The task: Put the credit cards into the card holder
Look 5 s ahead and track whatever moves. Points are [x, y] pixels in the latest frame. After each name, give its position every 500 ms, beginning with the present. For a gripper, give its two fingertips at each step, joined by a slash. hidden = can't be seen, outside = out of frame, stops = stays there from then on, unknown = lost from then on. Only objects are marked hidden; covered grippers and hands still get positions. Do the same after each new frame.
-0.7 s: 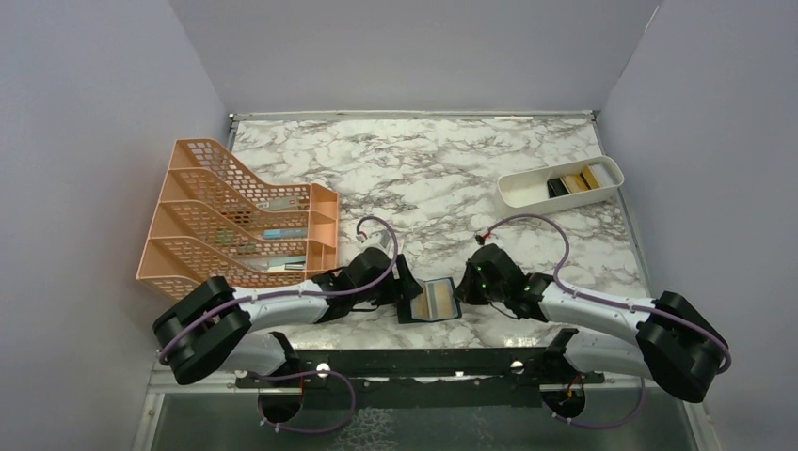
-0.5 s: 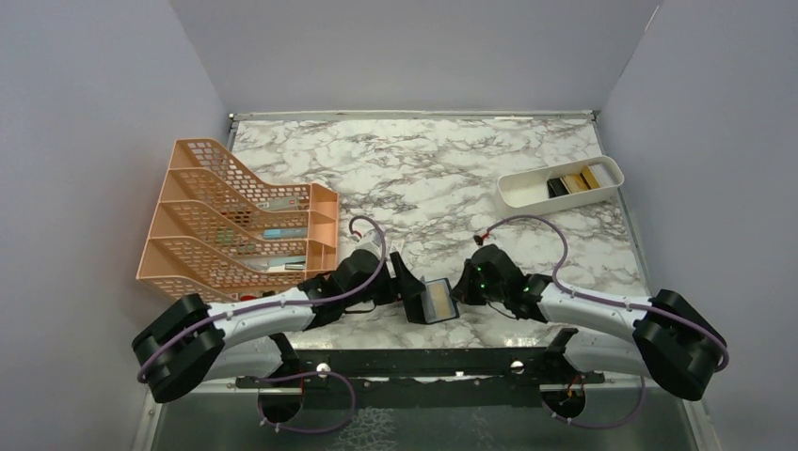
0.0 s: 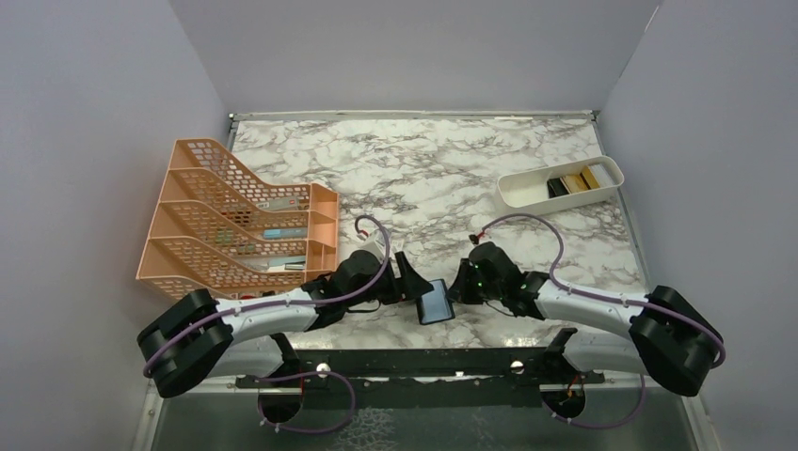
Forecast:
robot's left gripper: [415, 290]/[432, 286] [430, 284]/[438, 283] [432, 288]/[433, 288] stops
robot's right gripper: [447, 294]/[449, 294] [456, 284]/[461, 284] [451, 290]/[456, 289] [446, 291]/[455, 290] [451, 288]/[452, 288] [451, 287]/[451, 287] [442, 294]/[443, 294] [455, 276]/[459, 276] [450, 296]/[454, 297] [450, 291]/[453, 291] [448, 290]/[451, 290]

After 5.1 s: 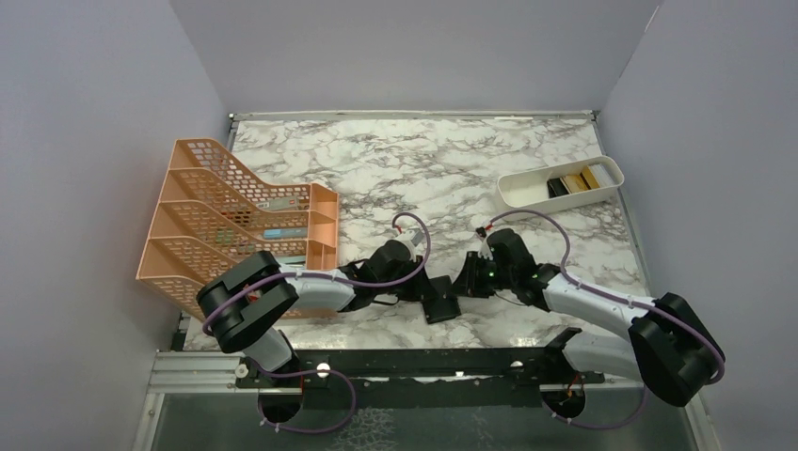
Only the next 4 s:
robot's left gripper: [434, 292]/[436, 292] [435, 292]/[437, 292] [436, 292]/[438, 292] [437, 292]/[439, 292] [437, 291]/[439, 292] [428, 290]/[430, 290] [407, 267]/[421, 268] [373, 229]/[404, 236] [368, 242]/[399, 248]
robot's right gripper: [448, 291]/[451, 292] [447, 292]/[449, 292] [447, 293]/[448, 293] [446, 293]/[447, 293] [445, 294]/[446, 294] [440, 294]/[441, 294] [444, 276]/[454, 275] [461, 242]/[491, 242] [466, 237]/[498, 240]

